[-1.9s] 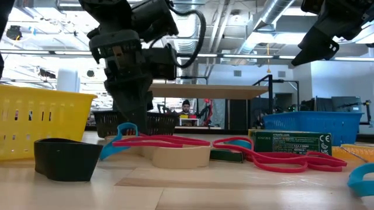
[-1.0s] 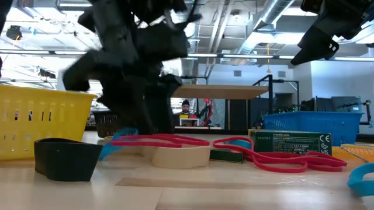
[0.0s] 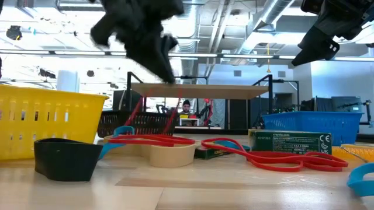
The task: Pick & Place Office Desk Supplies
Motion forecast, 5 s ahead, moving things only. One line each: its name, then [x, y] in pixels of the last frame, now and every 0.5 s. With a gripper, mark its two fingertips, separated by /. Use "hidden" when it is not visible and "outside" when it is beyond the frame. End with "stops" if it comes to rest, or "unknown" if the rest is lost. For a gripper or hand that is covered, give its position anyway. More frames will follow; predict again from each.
thin red rubber band: [153, 113] hidden hidden [267, 12] [281, 26] [298, 75] hidden hidden hidden hidden hidden
wide tan rubber band: [153, 152] [153, 152] [153, 152] [153, 152] [153, 152] [153, 152] [153, 152] [149, 148] [147, 147] [150, 117] [171, 45]
thin red rubber band: [152, 141] [152, 141] [152, 141] [152, 141] [152, 141] [152, 141] [152, 141] [152, 141] [150, 142] [155, 129] [170, 128]
blue rubber band: [116, 142] [116, 142] [116, 142] [116, 142] [116, 142] [116, 142] [116, 142] [106, 140] [98, 139] [99, 144] [106, 149]
yellow plastic basket: [51, 122] [51, 122] [51, 122] [51, 122] [51, 122] [51, 122] [51, 122] [45, 122] [41, 122] stops
robot's left gripper: [173, 84]/[173, 84] [207, 0]/[207, 0] outside outside outside [233, 6]/outside [185, 60]/[179, 50] [159, 110]/[147, 104] [130, 154]/[114, 154] [152, 97]/[152, 97] outside
robot's right gripper: [299, 47]/[293, 64] [294, 43]/[288, 59] [273, 21]/[269, 39] outside/[265, 21] [266, 21]/[265, 22] [289, 72]/[289, 72] [301, 102]/[299, 101] [295, 70]/[290, 78] [293, 66]/[288, 74] [292, 65]/[287, 74] [269, 36]/[263, 50]

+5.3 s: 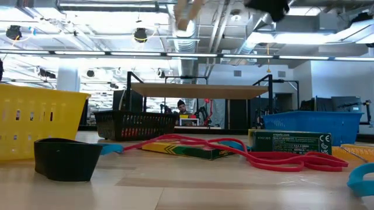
wide tan rubber band: [189, 5] [288, 7] [247, 40] [266, 93] hidden hidden hidden hidden hidden hidden [245, 58]
robot's left gripper: outside outside outside [191, 32]/[185, 23] [186, 49]/[181, 40] [224, 106]/[227, 100] [247, 132]/[251, 129] [252, 139]/[253, 142] [262, 135]/[263, 139] [264, 129]/[264, 129] [260, 15]/[260, 15]
robot's right gripper: outside/[247, 5] outside/[241, 12] [257, 39]/[257, 39] [288, 78]/[288, 78] [305, 88]/[304, 89] [291, 79]/[291, 82] [293, 75]/[292, 79] [288, 71]/[287, 76] [285, 69]/[284, 74] stops

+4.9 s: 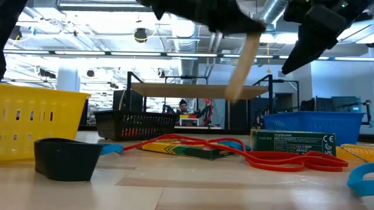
wide tan rubber band: [244, 65] [248, 26] [247, 12] [268, 23] [286, 41] [295, 61] [308, 85] [283, 109] [280, 113] stops
robot's left gripper: [265, 31]/[265, 31] outside outside outside outside [240, 41]/[234, 36] [202, 95]/[191, 93] [193, 95]/[183, 92] [188, 92]/[179, 90] [175, 122]/[164, 123] [170, 138]/[156, 140]
robot's right gripper: [283, 70]/[283, 73] [270, 38]/[265, 45] [260, 6]/[253, 18] [252, 0]/[248, 12] [251, 20]/[251, 20] [272, 59]/[272, 59] [283, 87]/[283, 87] [282, 98]/[284, 100] [281, 87]/[282, 93] [285, 57]/[280, 73] [286, 59]/[281, 73]

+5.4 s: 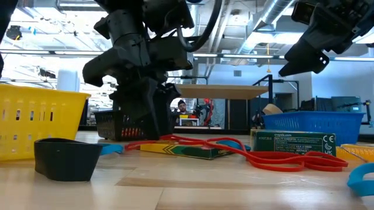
thin red rubber band: [176, 143] [187, 122] [220, 46] [254, 12] [253, 7] [252, 4] [273, 83] [266, 102] [284, 103] [289, 111] [289, 112]
robot's left gripper: [165, 141]/[154, 141] [187, 128]/[187, 128] [220, 22]/[220, 22] [248, 0]/[248, 0] outside outside [242, 21]/[237, 12] [208, 65]/[203, 58] [194, 92]/[191, 90] [203, 82]/[201, 79] [208, 78]/[207, 75]
robot's right gripper: [286, 59]/[281, 74] [282, 58]/[279, 73] [267, 29]/[262, 47] outside/[251, 20] [255, 1]/[246, 26] [252, 17]/[252, 18] [256, 62]/[256, 62] [272, 79]/[272, 79] [297, 87]/[297, 87] [313, 111]/[313, 111] [317, 115]/[318, 114]

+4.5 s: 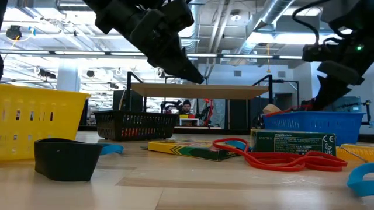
robot's left gripper: [203, 82]/[201, 79] [208, 78]/[207, 75] [209, 85]/[208, 82] [213, 77]/[211, 71] [220, 96]/[216, 90] [224, 136]/[228, 130] [219, 142]/[224, 133] [225, 146]/[231, 138] [232, 141]/[238, 132] [239, 166]/[244, 160] [233, 130]/[233, 130]
robot's right gripper: [313, 111]/[313, 111] [317, 115]/[318, 114] [320, 116]/[320, 114] [301, 97]/[296, 99] [296, 91]/[290, 94] [293, 88]/[288, 91] [293, 89]/[288, 92] [290, 84]/[285, 88] [290, 84]/[285, 88] [289, 82]/[284, 87] [283, 69]/[279, 76]

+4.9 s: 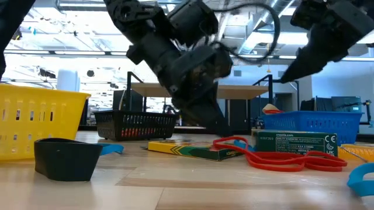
blue rubber band: [106, 149] [106, 149] [106, 149] [106, 149] [106, 149] [107, 149] [141, 115] [194, 51] [227, 17] [239, 13] [242, 11]
flat yellow and green Crayola box: [195, 150] [195, 150] [187, 150] [182, 151] stops
yellow plastic basket: [41, 122] [41, 122] [41, 122] [41, 122] [34, 122] stops
robot's left gripper: [230, 139]/[230, 139] [228, 134]/[229, 133] [173, 123]/[161, 122] [151, 111]/[135, 108] [120, 148]/[102, 146] [114, 155]/[99, 154] [115, 148]/[115, 148] [211, 25]/[211, 25] [229, 13]/[229, 13] [239, 11]/[239, 11] outside
robot's right gripper: [285, 75]/[281, 81] [285, 60]/[281, 70] [289, 68]/[285, 76] [291, 69]/[287, 77] [293, 71]/[288, 78] [294, 72]/[289, 79] [291, 71]/[288, 78] [266, 22]/[263, 38] [254, 3]/[249, 22] [252, 2]/[247, 23] outside/[247, 19]

